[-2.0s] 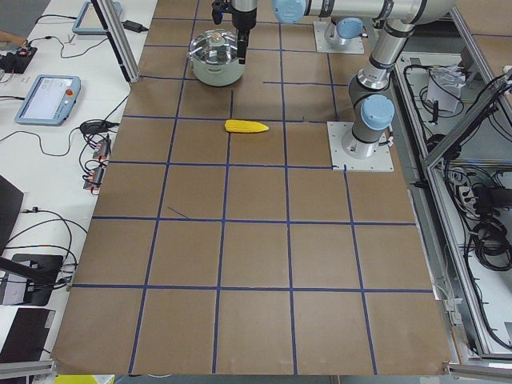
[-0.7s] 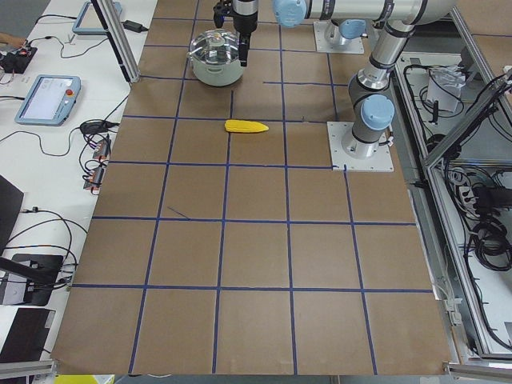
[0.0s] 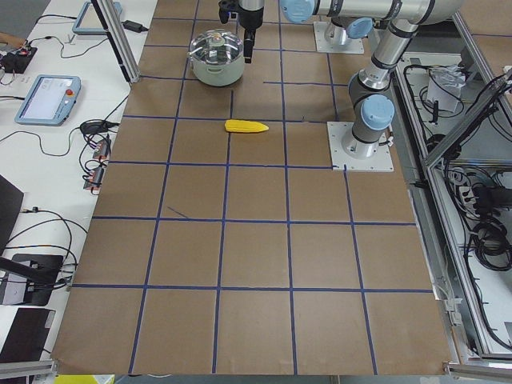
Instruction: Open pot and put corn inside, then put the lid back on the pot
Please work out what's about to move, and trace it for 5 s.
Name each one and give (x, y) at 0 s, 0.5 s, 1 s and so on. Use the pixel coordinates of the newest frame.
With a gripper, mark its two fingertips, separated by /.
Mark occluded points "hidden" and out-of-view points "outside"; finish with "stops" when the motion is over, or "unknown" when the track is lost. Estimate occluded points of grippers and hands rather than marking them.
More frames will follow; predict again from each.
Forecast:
glass pot lid: (215, 46) (215, 46) (215, 46) (215, 46) (215, 46) (215, 46) (215, 46) (215, 46) (214, 43) (210, 30) (205, 14)
robot's left gripper: (248, 63)/(250, 46) (253, 65)/(255, 48) (260, 64)/(262, 47) (257, 65)/(258, 48) (244, 59)/(246, 42) (244, 61)/(246, 44) (243, 60)/(245, 42) (242, 60)/(244, 42) (242, 60)/(244, 43) (241, 61)/(244, 43) (234, 72)/(239, 55)
robot's right gripper: (232, 19)/(228, 7) (226, 35)/(221, 24) (218, 40)/(213, 28) (215, 40)/(212, 28) (213, 42)/(213, 30) (213, 44)/(213, 32) (212, 44)/(212, 34) (212, 43)/(212, 37) (212, 42)/(212, 36) (207, 29)/(207, 23) (200, 4)/outside

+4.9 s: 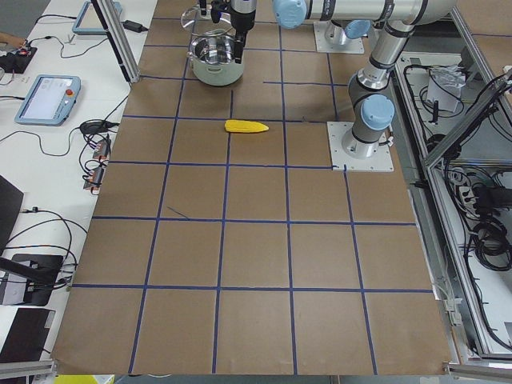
glass pot lid: (206, 19) (202, 2) hidden hidden hidden hidden hidden hidden hidden hidden hidden
yellow corn cob: (245, 126) (245, 126) (245, 126) (245, 127) (245, 127) (245, 128) (244, 117) (242, 92) (239, 62) (232, 51) (225, 40)
robot's left gripper: (236, 66)/(241, 49) (232, 95)/(236, 78) (229, 116)/(233, 99) (229, 129)/(233, 113) (232, 136)/(235, 120) (234, 136)/(237, 120) (233, 131)/(235, 124) (231, 111)/(231, 108) (228, 64)/(227, 62) (224, 48)/(223, 45) (216, 42)/(215, 39)
robot's right gripper: (201, 10)/(201, 4) outside outside outside outside outside stops

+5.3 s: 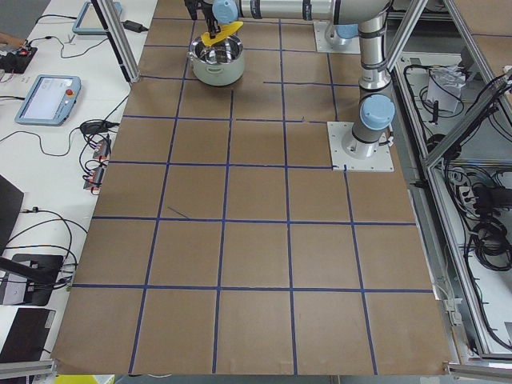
glass pot lid: hidden hidden hidden hidden hidden hidden hidden (237, 6) (232, 13) (221, 29) (213, 42)
yellow corn cob: (221, 33) (219, 41) (217, 49) (216, 55) stops
robot's left gripper: (210, 38)/(209, 36) (211, 42)/(207, 34) (212, 48)/(206, 31) (211, 65)/(212, 48) (229, 73)/(230, 54) (246, 66)/(248, 47) (252, 66)/(252, 47) (253, 68)/(253, 50) (249, 71)/(248, 53) stops
robot's right gripper: outside outside outside outside outside outside outside (235, 6)/(235, 0) (223, 22)/(222, 16) (213, 33)/(212, 27) (209, 38)/(208, 32)

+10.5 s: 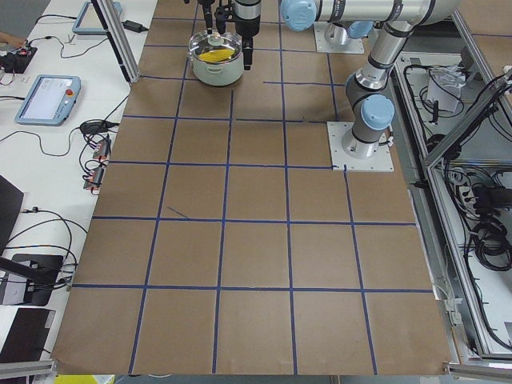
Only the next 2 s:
robot's right gripper: (207, 30)/(206, 18) (214, 5)/outside outside outside outside

